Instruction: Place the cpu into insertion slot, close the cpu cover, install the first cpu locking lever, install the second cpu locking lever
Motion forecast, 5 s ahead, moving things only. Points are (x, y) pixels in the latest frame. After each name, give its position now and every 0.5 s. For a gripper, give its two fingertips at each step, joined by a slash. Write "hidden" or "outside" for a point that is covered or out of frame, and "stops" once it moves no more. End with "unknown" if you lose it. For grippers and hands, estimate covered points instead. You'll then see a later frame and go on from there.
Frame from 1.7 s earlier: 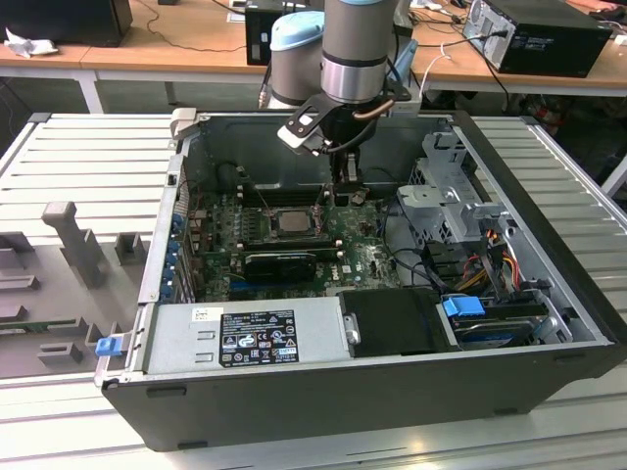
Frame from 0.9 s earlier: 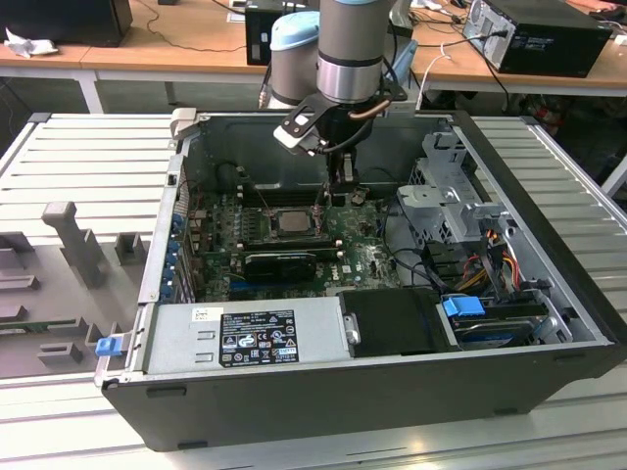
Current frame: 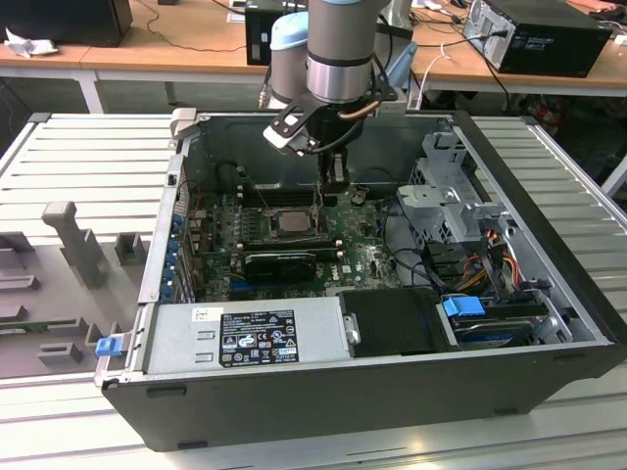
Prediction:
metal CPU socket cover: (316, 207) (303, 216) (295, 222) stops
gripper: (328, 207)/(328, 207) (321, 210)/(321, 210) (319, 215)/(318, 214) (309, 217)/(309, 217) (291, 217)/(291, 217) (291, 214)/(291, 214) (291, 209)/(291, 209) (291, 203)/(291, 203) (292, 194)/(292, 193) stops

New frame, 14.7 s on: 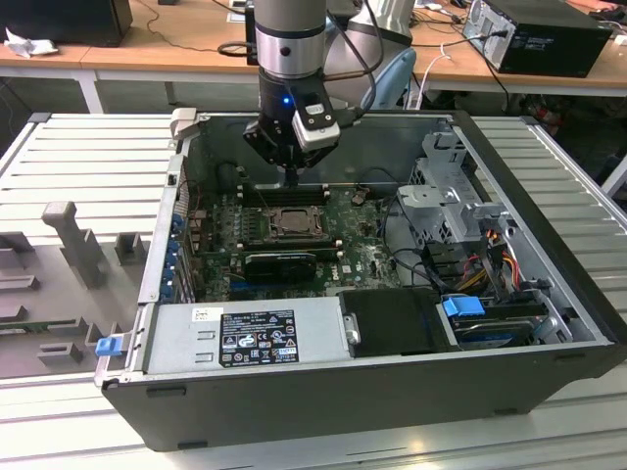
metal CPU locking lever: (258, 192) (258, 192) (258, 192) (258, 192) (258, 192) (258, 192) (258, 192) (258, 192) (258, 192) (265, 193) (274, 195)
gripper: (292, 188)/(292, 188) (292, 187)/(291, 187) (291, 187)/(290, 187) (280, 188)/(279, 188) (266, 190)/(265, 190) (254, 192)/(254, 192) (247, 194)/(247, 194) (243, 195)/(242, 195) (242, 193)/(242, 193) (242, 188)/(242, 188) (248, 187)/(248, 187)

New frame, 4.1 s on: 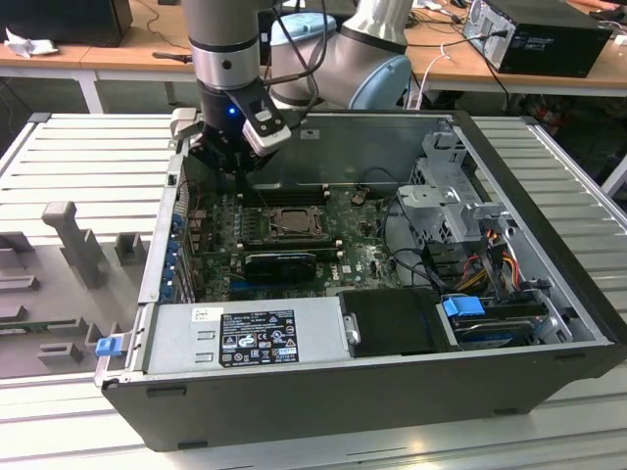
metal CPU locking lever: (258, 192) (267, 193) (276, 195) (284, 196) (289, 198) (290, 199) (290, 199) (290, 200) (291, 201) stops
gripper: (242, 192)/(242, 192) (242, 187)/(242, 187) (251, 187)/(250, 187) (266, 186)/(266, 186) (283, 186)/(282, 186) (285, 182)/(285, 182) (288, 188)/(287, 188) (294, 193)/(293, 193) (297, 196)/(297, 196) (301, 200)/(300, 200) (303, 203)/(303, 203)

